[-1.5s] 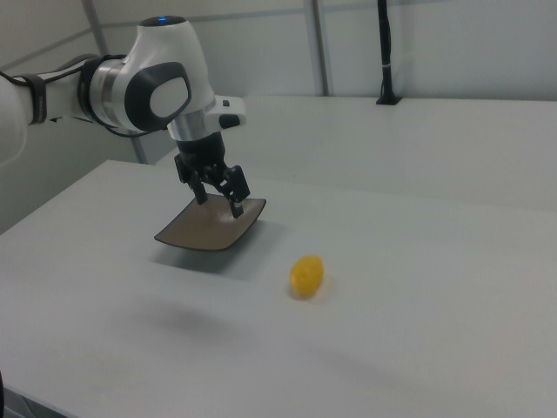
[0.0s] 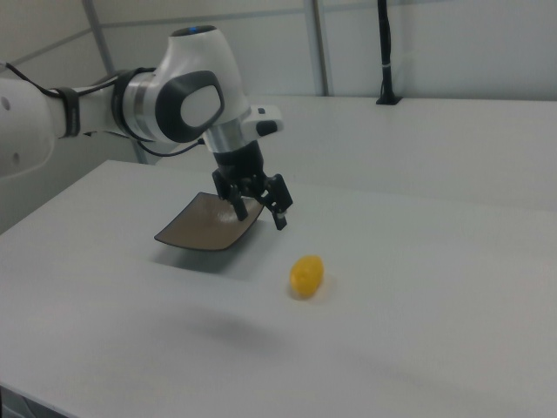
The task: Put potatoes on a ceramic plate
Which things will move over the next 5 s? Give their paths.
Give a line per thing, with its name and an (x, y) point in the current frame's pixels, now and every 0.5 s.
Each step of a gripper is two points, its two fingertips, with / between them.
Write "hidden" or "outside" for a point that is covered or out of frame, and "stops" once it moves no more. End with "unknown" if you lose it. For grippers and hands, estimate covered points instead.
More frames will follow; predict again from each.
yellow potato: (306, 276) (306, 276) (306, 276) (306, 276) (306, 276) (306, 276) (306, 264) (306, 240) (295, 223) (264, 220) (232, 217)
gripper: (281, 227)/(246, 219) (325, 240)/(289, 235) (337, 264)/(302, 260) (336, 272)/(301, 269) (332, 274)/(297, 271) (324, 278)/(290, 275) (321, 279)/(297, 277) (327, 259)/(303, 257) (315, 222)/(294, 214) (265, 213)/(250, 199) (228, 218)/(214, 203)

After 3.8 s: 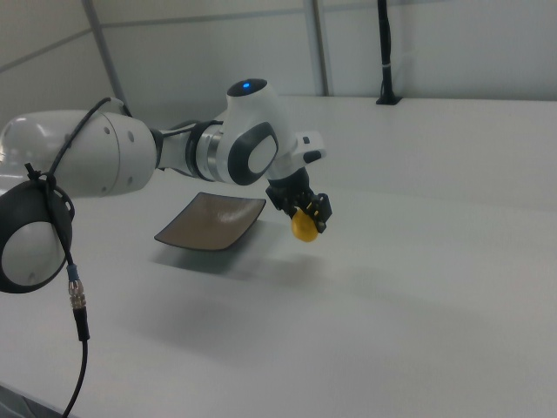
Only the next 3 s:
yellow potato: (305, 224) (274, 221) (242, 218) (215, 216) (210, 218) (205, 219) (203, 221)
gripper: (322, 231)/(300, 225) (281, 215)/(264, 202) (235, 215)/(221, 200) (228, 220)/(211, 202) (222, 221)/(201, 202) (200, 214)/(172, 200) (188, 223)/(154, 213)

